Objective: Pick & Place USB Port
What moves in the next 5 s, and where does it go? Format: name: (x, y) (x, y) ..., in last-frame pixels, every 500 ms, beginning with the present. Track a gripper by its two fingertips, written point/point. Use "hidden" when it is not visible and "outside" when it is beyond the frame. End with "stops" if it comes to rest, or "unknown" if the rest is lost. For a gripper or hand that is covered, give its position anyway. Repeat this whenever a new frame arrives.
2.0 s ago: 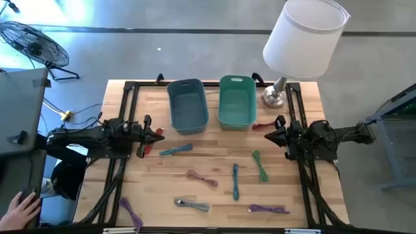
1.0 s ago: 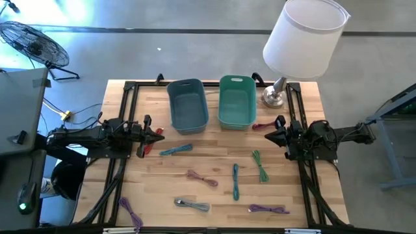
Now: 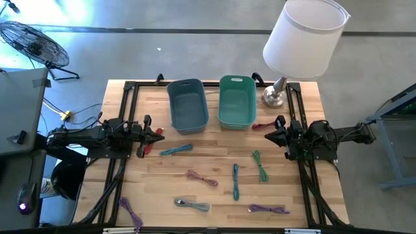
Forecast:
robot's right gripper: (265, 137)/(265, 136) (265, 137)/(265, 136) (265, 137)/(265, 136) (265, 136)/(265, 136) (264, 133)/(264, 133) (267, 129)/(267, 129) (271, 121)/(271, 121) (278, 126)/(278, 126) (279, 132)/(279, 126) (272, 133)/(272, 125) (269, 133)/(269, 125)

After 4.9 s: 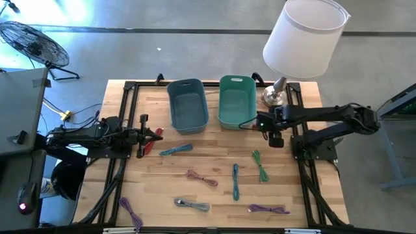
robot's right gripper: (271, 132)/(271, 124) (272, 132)/(271, 124) (275, 138)/(273, 130) (279, 133)/(277, 126) (274, 131)/(272, 124) (273, 129)/(272, 122) (272, 130)/(271, 122) (272, 129)/(271, 122) (272, 129)/(272, 129) (275, 134)/(275, 133) (263, 140)/(263, 140)

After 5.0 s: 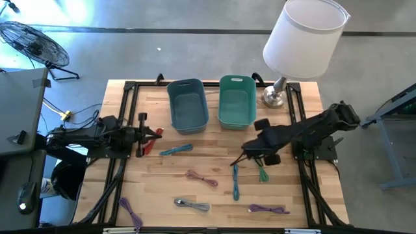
maroon coiled cable: hidden (236, 149) (227, 152) (212, 153) (208, 152) (206, 152) (205, 150) (204, 145) (202, 140) (190, 116) (187, 98)
robot's left gripper: (162, 137)/(162, 137) (155, 135)/(155, 135) (168, 124)/(167, 134) (191, 135)/(188, 145) (207, 139)/(203, 148) (207, 153)/(201, 162) (206, 155)/(201, 164) (209, 149)/(205, 158) (208, 151)/(208, 151) (199, 113)/(199, 114) (192, 96)/(192, 96)
robot's right gripper: (263, 140)/(263, 140) (239, 146)/(238, 146) (231, 148)/(230, 147) (209, 148)/(209, 148) (206, 148)/(206, 148) (206, 148)/(205, 148) (205, 148)/(205, 147) (204, 142)/(204, 142) (207, 141)/(206, 136) (225, 115)/(226, 109) (228, 117)/(229, 112)

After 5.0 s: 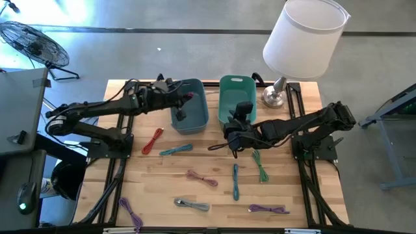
maroon coiled cable: (187, 98) (192, 105) (200, 112) (189, 116) stops
green coiled cable: (261, 166) (261, 166) (261, 166) (261, 166) (261, 166) (261, 167) (261, 167) (261, 168) hidden (244, 142) (239, 113)
robot's left gripper: (192, 96)/(192, 96) (195, 104)/(195, 104) (192, 101)/(194, 108) (202, 109)/(199, 119) (201, 116)/(197, 126) (199, 121)/(195, 129) (197, 124)/(193, 132) (195, 126)/(191, 134) (193, 126)/(190, 134) (195, 123)/(191, 131) (195, 122)/(191, 131)
robot's right gripper: (228, 117)/(229, 112) (231, 118)/(232, 112) (231, 118)/(232, 112) (249, 140)/(250, 133) (266, 152)/(269, 147) (262, 163)/(267, 154) (260, 166)/(265, 157) (261, 174)/(266, 166) (260, 167)/(261, 166) (252, 151)/(252, 151) (248, 117)/(248, 117)

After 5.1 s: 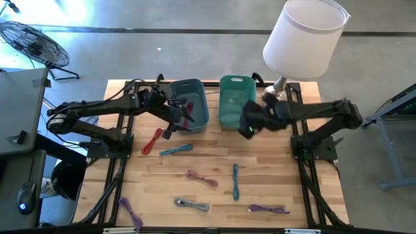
green coiled cable: (237, 106) (235, 111) stops
robot's left gripper: (195, 122)/(191, 131) (193, 119)/(189, 128) (182, 121)/(178, 130) (148, 117)/(147, 126) (145, 136)/(144, 143) (146, 134)/(148, 140) (147, 136)/(150, 142) (150, 137)/(153, 143) (152, 136)/(154, 142) (153, 137)/(153, 138) (152, 132)/(152, 133)
robot's right gripper: (249, 111)/(249, 111) (241, 109)/(242, 107) (235, 104)/(239, 97) (232, 126)/(233, 117) (233, 143)/(233, 134) (233, 147)/(233, 138) (235, 150)/(234, 141) (236, 150)/(236, 141) (236, 151)/(236, 142) (235, 156)/(234, 148) (233, 161)/(232, 152)

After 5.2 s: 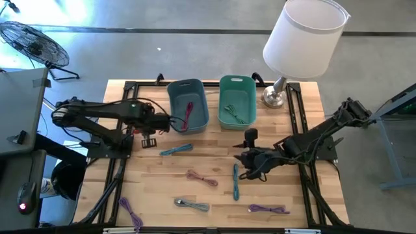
red coiled cable: (148, 131) (168, 115) (182, 128) (195, 142) (198, 143) (198, 142) (198, 142) (202, 138) (212, 125) (222, 112) (231, 101)
robot's left gripper: (152, 126)/(152, 127) (171, 114)/(171, 114) (191, 147)/(191, 147) (201, 144)/(200, 145) (202, 143)/(202, 143) (204, 142)/(203, 143) (205, 141)/(204, 143) (205, 138)/(203, 144) (196, 122)/(195, 129) (191, 127)/(189, 134) (190, 129)/(188, 136)
robot's right gripper: (233, 156)/(233, 147) (224, 160)/(223, 151) (222, 173)/(219, 164) (208, 160)/(208, 153) (203, 152)/(204, 146) (201, 148)/(201, 142) (194, 146)/(194, 145) (196, 142)/(196, 142) (221, 113)/(221, 112) (224, 99)/(224, 98) (228, 99)/(231, 96)

